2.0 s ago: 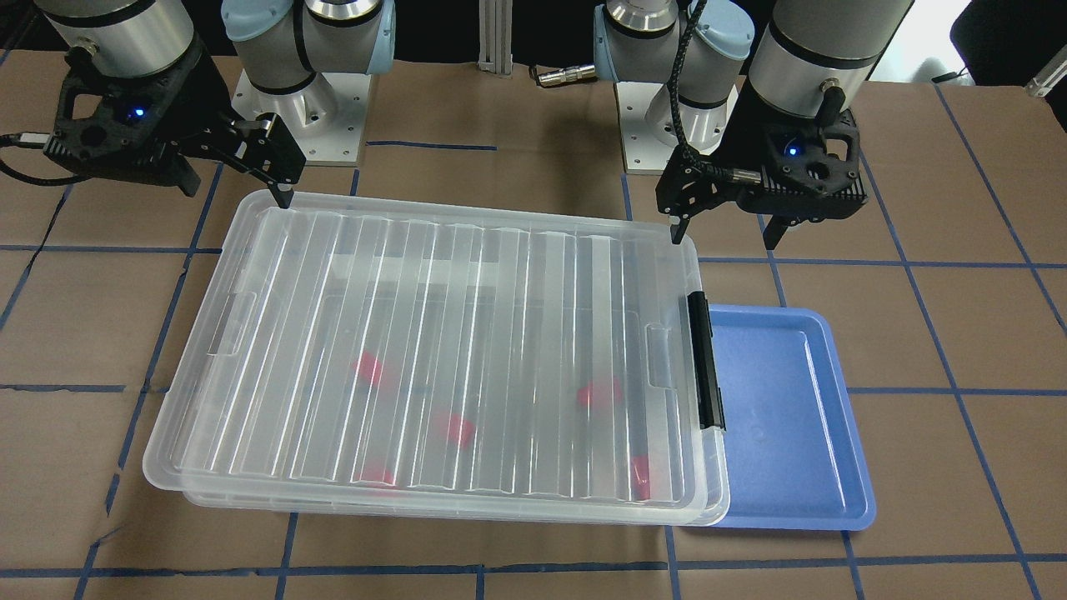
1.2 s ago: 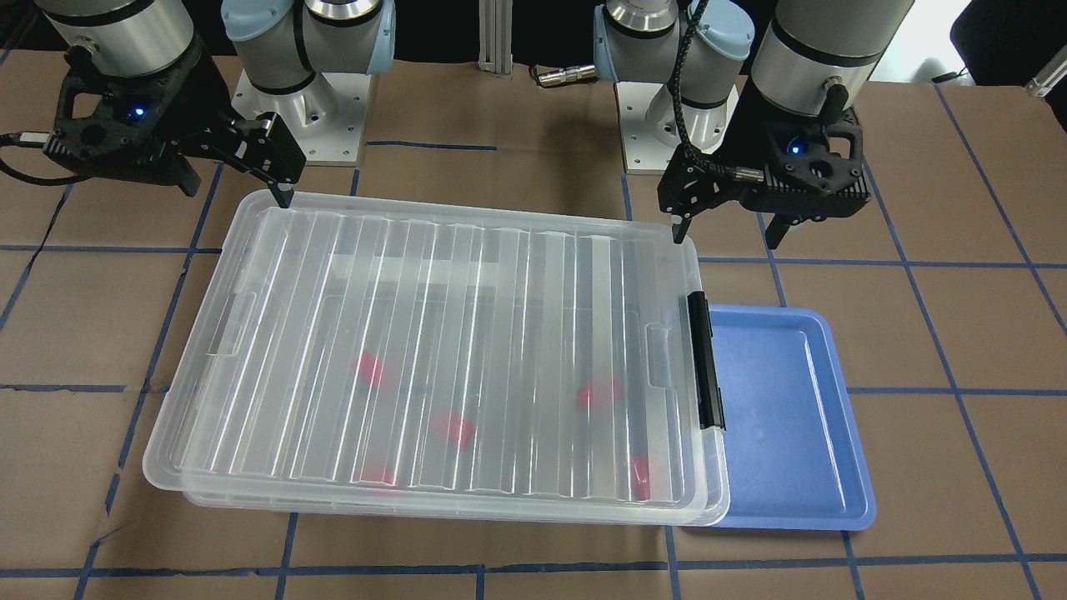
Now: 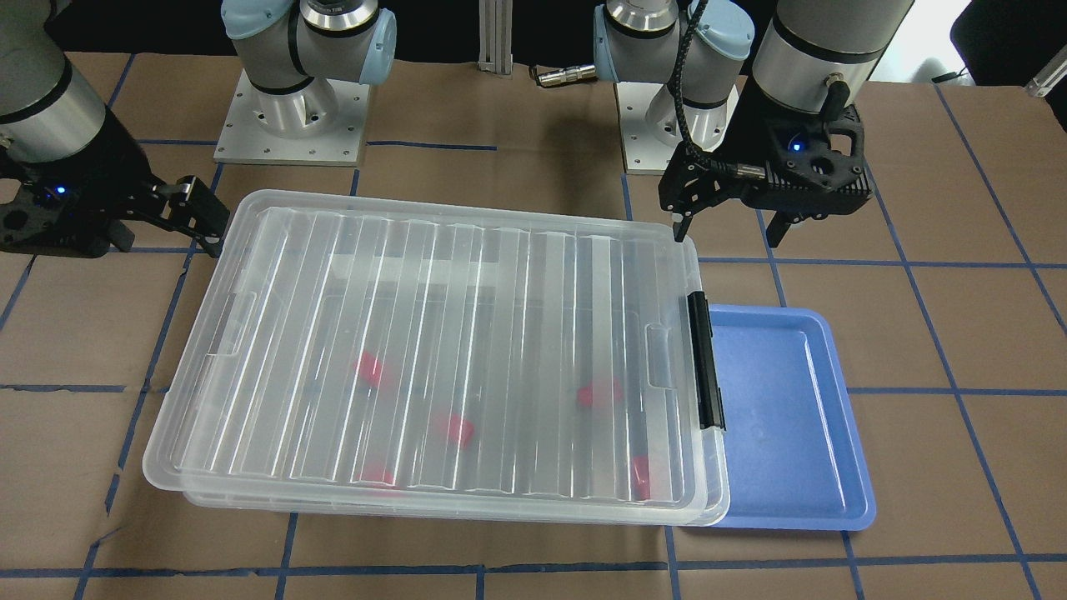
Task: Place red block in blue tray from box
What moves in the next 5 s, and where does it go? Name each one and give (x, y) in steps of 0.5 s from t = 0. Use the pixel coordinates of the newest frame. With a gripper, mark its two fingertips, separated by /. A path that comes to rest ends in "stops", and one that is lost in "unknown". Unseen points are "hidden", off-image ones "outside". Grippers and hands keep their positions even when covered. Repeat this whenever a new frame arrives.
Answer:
clear plastic box lid: (448, 350) (448, 350) (448, 350) (436, 350) (417, 350) (382, 349) (352, 348) (325, 347) (293, 346) (280, 345) (280, 345)
robot's left gripper: (765, 241)/(680, 236) (765, 241)/(680, 236) (766, 242)/(681, 237) (767, 241)/(682, 236) (765, 245)/(680, 239) (762, 243)/(677, 236) (761, 238)/(676, 232) (758, 239)/(673, 232) (753, 245)/(669, 236) (740, 269)/(659, 241) (716, 302)/(653, 250)
robot's right gripper: (210, 259)/(129, 254) (223, 276)/(150, 271) (233, 279)/(162, 273) (227, 284)/(157, 278) (204, 288)/(133, 283) (171, 286)/(99, 282) (138, 282)/(66, 277) (111, 282)/(36, 276) (79, 280)/(3, 271) (63, 278)/outside (84, 257)/(1, 244)

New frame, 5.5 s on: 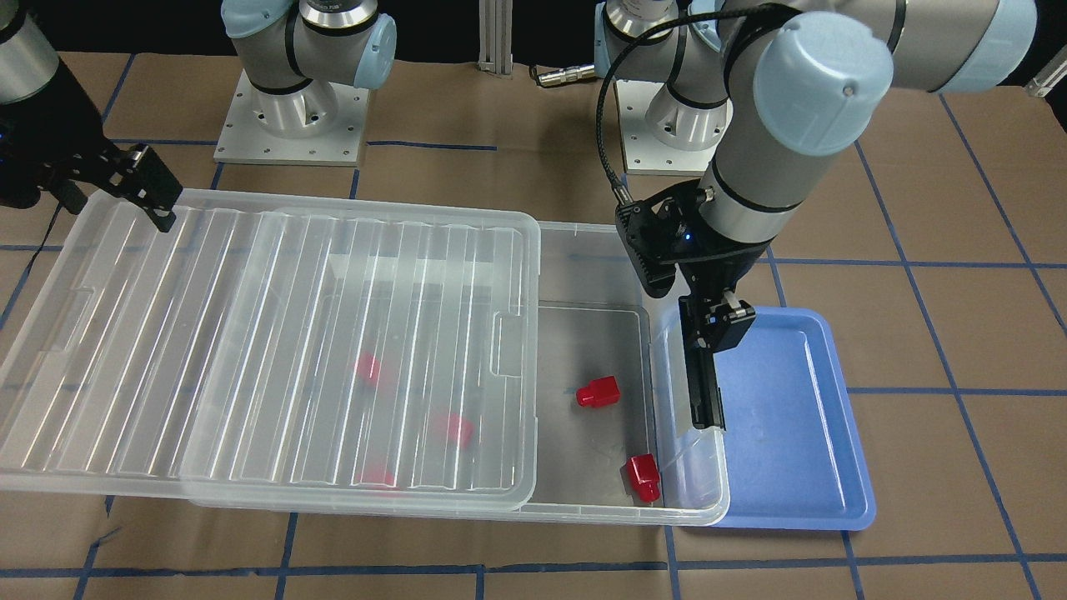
red block: (598, 393) (598, 393) (598, 393) (598, 393) (598, 393) (601, 391) (605, 387) (649, 344) (707, 345) (772, 364) (794, 386)
robot's left gripper: (687, 345)/(658, 279) (652, 372)/(639, 310) (604, 403)/(599, 346) (604, 413)/(596, 358) (608, 417)/(597, 364) (604, 405)/(600, 384) (616, 395)/(610, 372) (661, 355)/(653, 331) (735, 345)/(722, 320) (798, 366)/(788, 341) (808, 409)/(801, 385)
robot's right gripper: (174, 222)/(92, 205) (244, 209)/(159, 193) (268, 205)/(182, 189) (287, 199)/(202, 185) (295, 200)/(210, 187) (294, 201)/(209, 188) (294, 201)/(209, 188) (292, 204)/(208, 191) (246, 213)/(160, 204) (94, 225)/(9, 214) (14, 248)/outside

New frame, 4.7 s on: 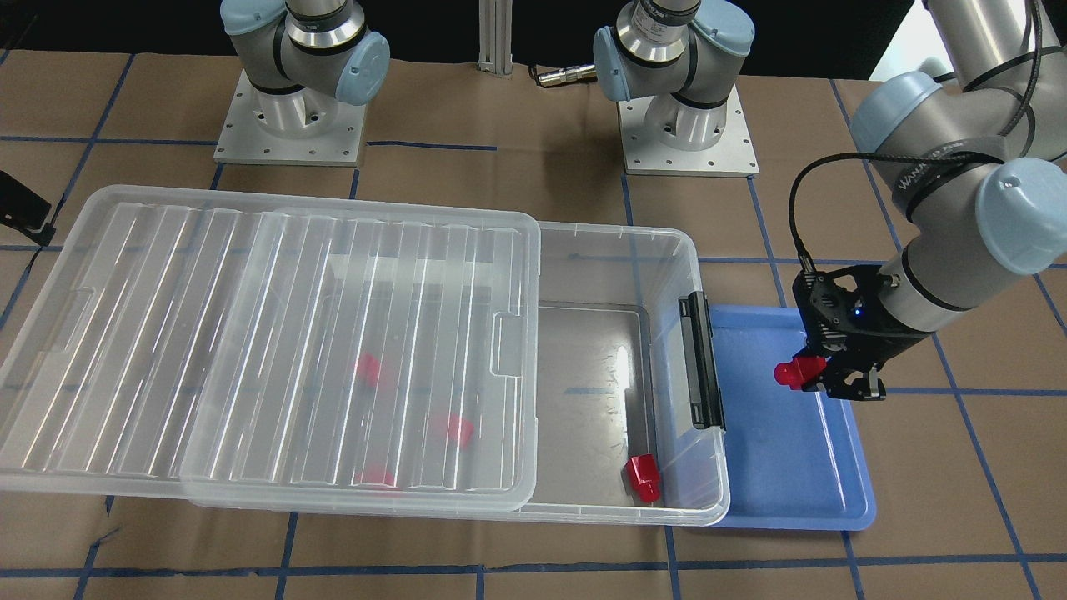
clear plastic box lid: (280, 345) (280, 345) (282, 345) (288, 347) (294, 348) (314, 349) (341, 350) (368, 352) (401, 354) (428, 355) (438, 356)
red block: (799, 372) (791, 396) (783, 414) (776, 417) (769, 419) stops
robot's left gripper: (805, 384)/(797, 359) (800, 421)/(794, 397) (778, 432)/(772, 408) (787, 441)/(770, 385) (782, 395)/(754, 331) (752, 310)/(708, 244) (766, 267)/(689, 221) (781, 272)/(692, 256) (784, 262)/(697, 254) (779, 271)/(694, 263) (799, 260)/(712, 256)
robot's right gripper: (48, 235)/outside (7, 254)/outside (9, 262)/outside (35, 265)/outside (58, 267)/outside (82, 273)/(15, 265) (114, 277)/(47, 273) (145, 277)/(80, 276) (177, 282)/(112, 282) (201, 284)/(136, 283) (224, 284)/(158, 285)

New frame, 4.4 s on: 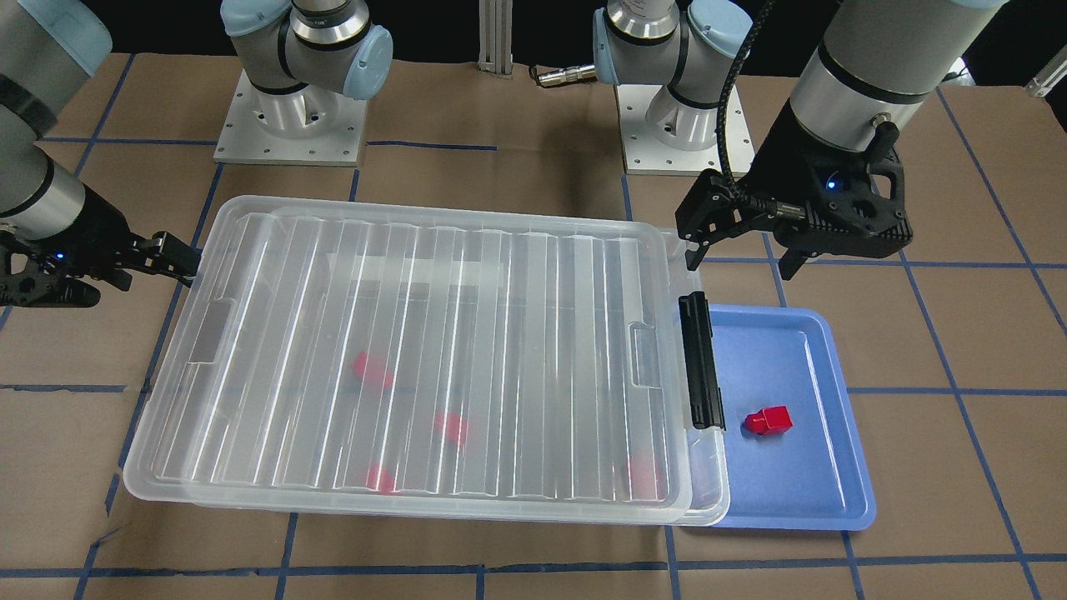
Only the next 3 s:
clear plastic box lid: (425, 355) (435, 356) (445, 356) (455, 357) stops
robot's left gripper: (778, 272)/(693, 263) (798, 262)/(711, 257) stops
robot's right gripper: (196, 283)/(131, 283) (221, 284)/(155, 285) (208, 281)/(139, 281) (179, 236)/(100, 230) (251, 199)/(169, 184) (275, 191)/(192, 175) (282, 190)/(199, 175)

